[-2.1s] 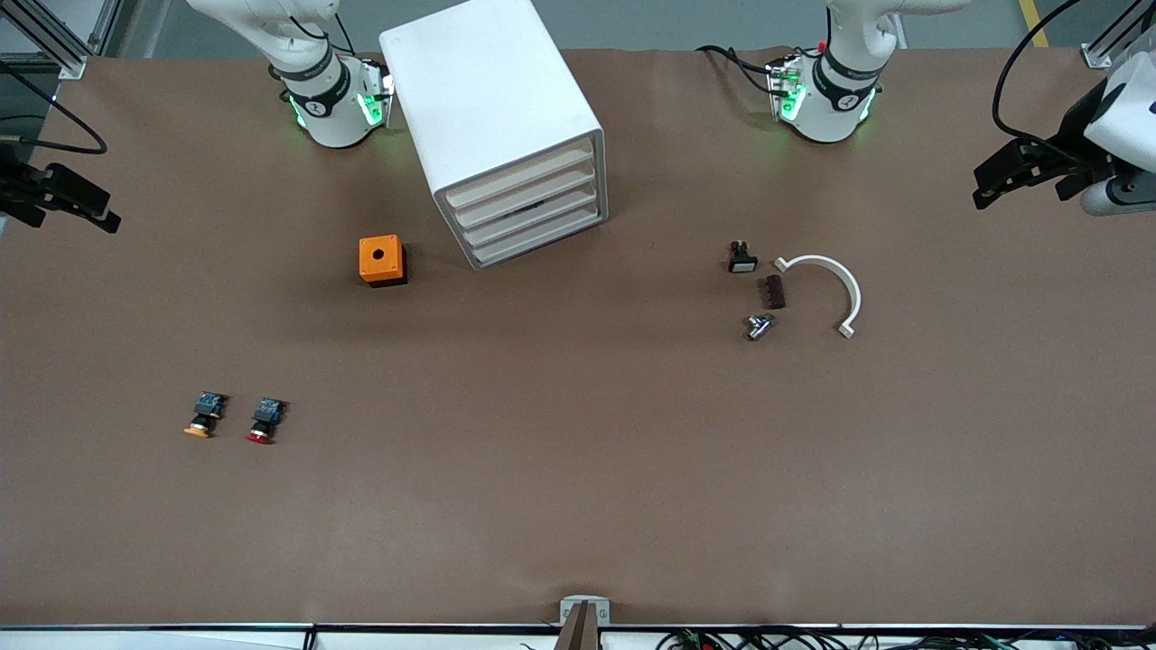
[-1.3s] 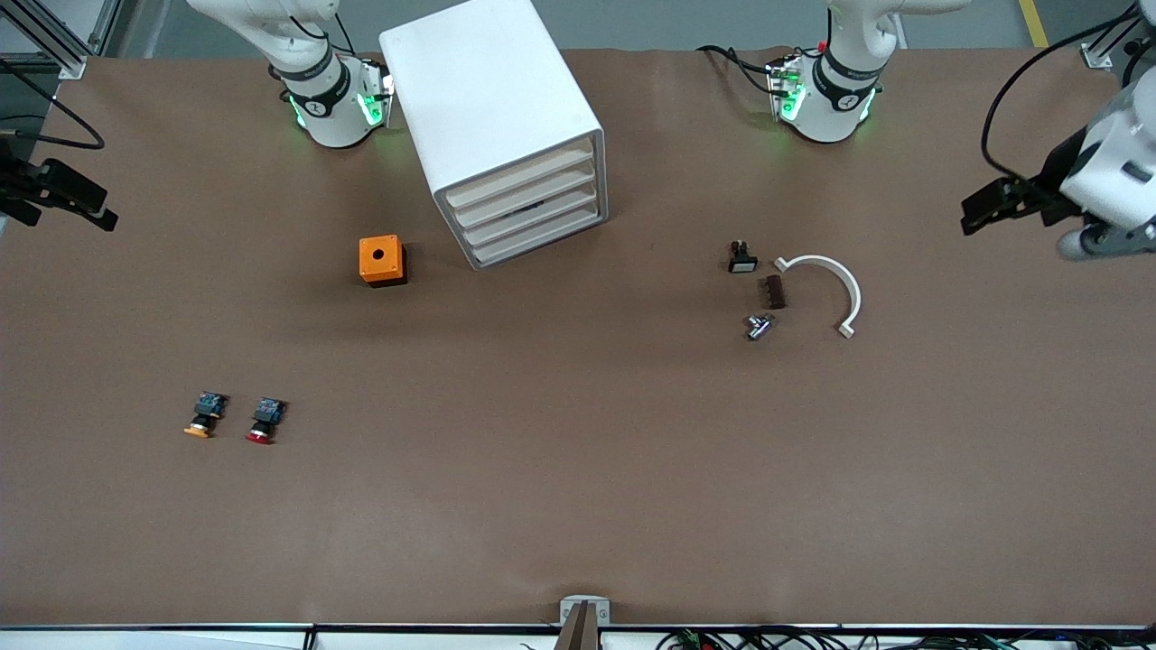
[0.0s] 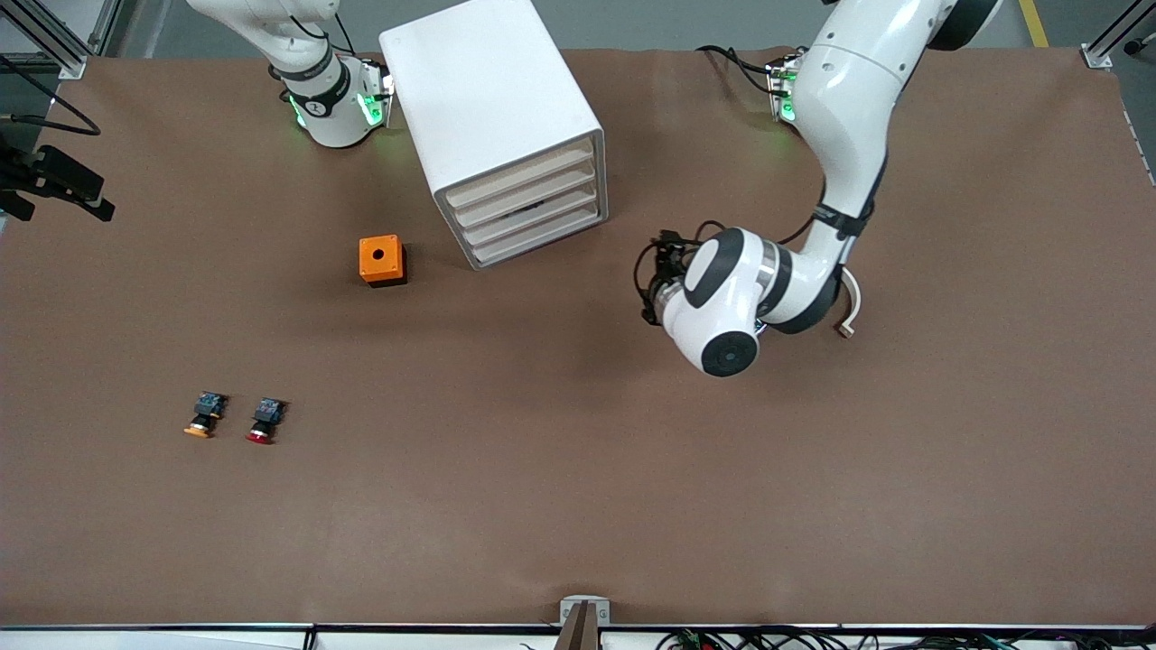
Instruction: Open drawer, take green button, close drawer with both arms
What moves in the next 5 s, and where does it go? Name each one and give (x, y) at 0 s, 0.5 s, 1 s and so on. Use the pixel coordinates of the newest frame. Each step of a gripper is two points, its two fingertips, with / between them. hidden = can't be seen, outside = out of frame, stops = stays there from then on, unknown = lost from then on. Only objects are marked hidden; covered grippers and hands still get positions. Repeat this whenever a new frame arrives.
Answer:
white drawer: (515, 184) (515, 184) (515, 184) (517, 189) (532, 218) (544, 244) stops
robot's left gripper: (639, 288)/(649, 241) (590, 260)/(588, 227) (564, 233)/(561, 207) (554, 211)/(553, 199) (571, 239)/(570, 234) (588, 290)/(584, 274) (627, 339)/(616, 296) (693, 380)/(682, 330) (740, 388)/(749, 331) (751, 363)/(782, 313) (715, 348)/(757, 308)
robot's right gripper: (37, 215)/(111, 215) (97, 279)/(161, 280) (108, 282)/(170, 292) (211, 264)/(260, 298) (323, 261)/(362, 303) (440, 259)/(469, 303) (508, 264)/(531, 307) (533, 251)/(552, 294) (545, 246)/(565, 287) (549, 262)/(558, 280) (542, 270)/(553, 287)

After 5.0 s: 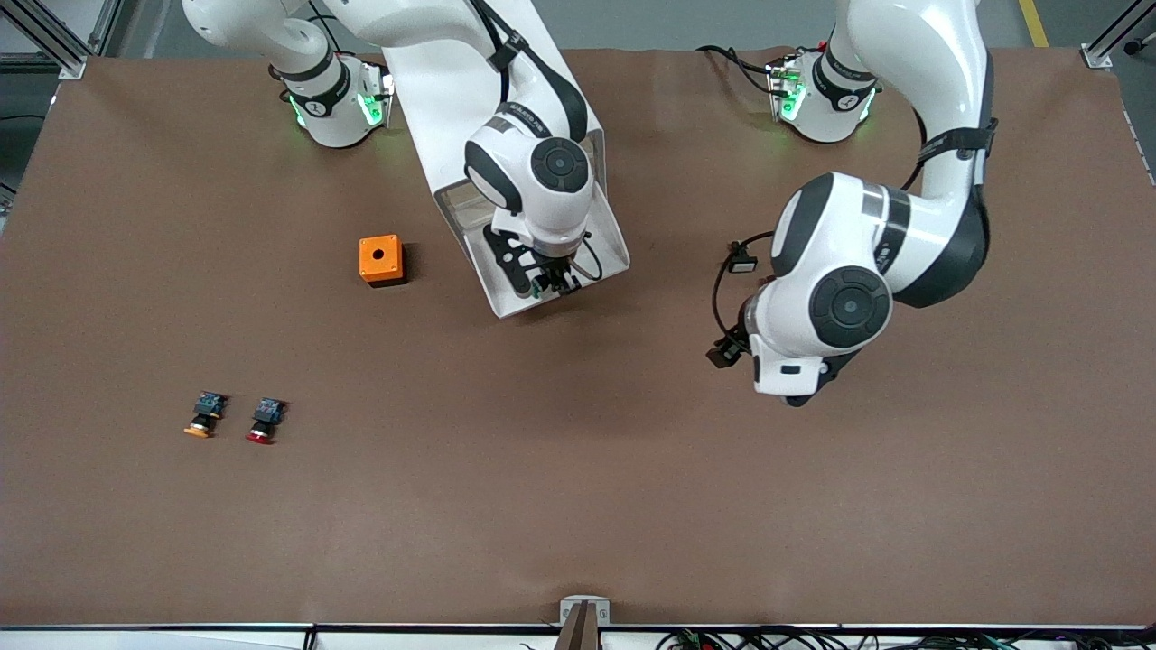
white drawer: (544, 244) (544, 244) (544, 244) (532, 220) (520, 194) (515, 185) stops
green push button: (549, 273) (435, 349) (354, 388) (328, 407) stops
robot's left gripper: (719, 347)/(760, 307) (646, 357)/(690, 331) (588, 336)/(629, 314) (549, 289)/(588, 265) (525, 251)/(561, 224) (526, 254)/(560, 225) (624, 350)/(658, 312) (780, 376)/(828, 340) (926, 325)/(992, 299) (980, 256)/(1056, 246) (991, 212)/(1068, 202)
robot's right gripper: (544, 268)/(555, 286) (437, 330)/(455, 345) (344, 379)/(365, 387) (318, 398)/(339, 401) (311, 405)/(330, 409) (297, 403)/(336, 411) (258, 387)/(308, 398) (198, 328)/(255, 337) (138, 264)/(204, 268) (110, 262)/(179, 267) (105, 272)/(175, 273)

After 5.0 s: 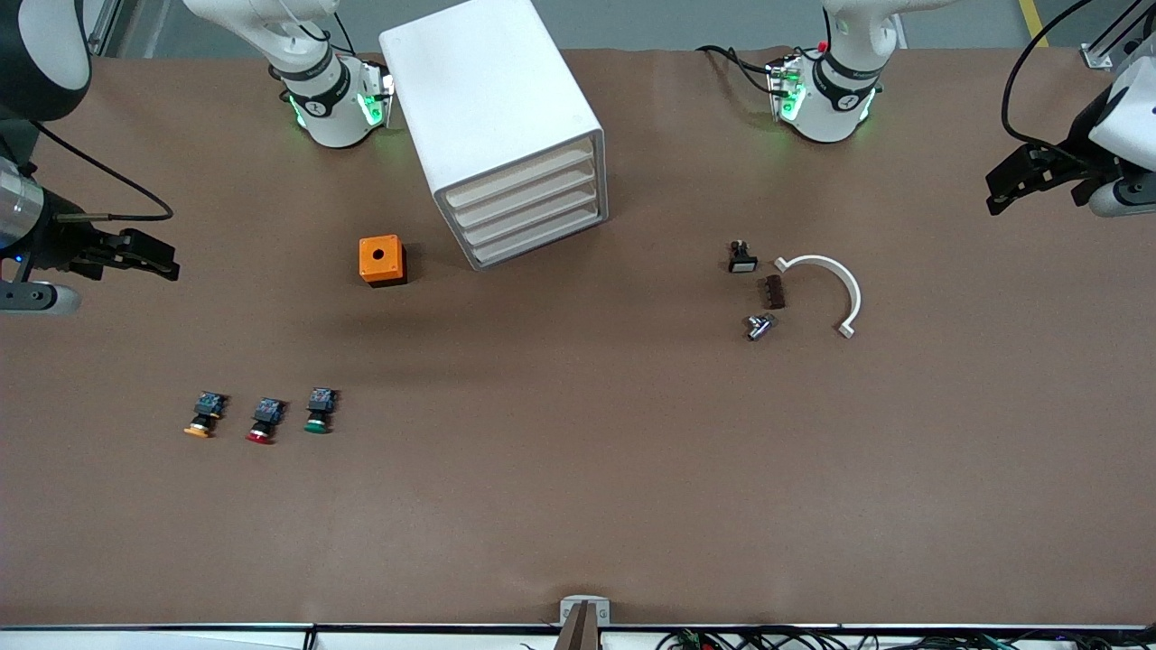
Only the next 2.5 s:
robot's left gripper: (992, 211)/(1069, 203) (992, 206)/(1070, 199) (976, 204)/(1051, 200) (962, 203)/(1037, 201) (959, 214)/(1034, 213) (975, 230)/(1052, 228)
robot's right gripper: (104, 273)/(174, 273) (89, 276)/(163, 274) (94, 282)/(166, 280) (54, 234)/(132, 232) (54, 225)/(132, 222) (66, 231)/(142, 227)

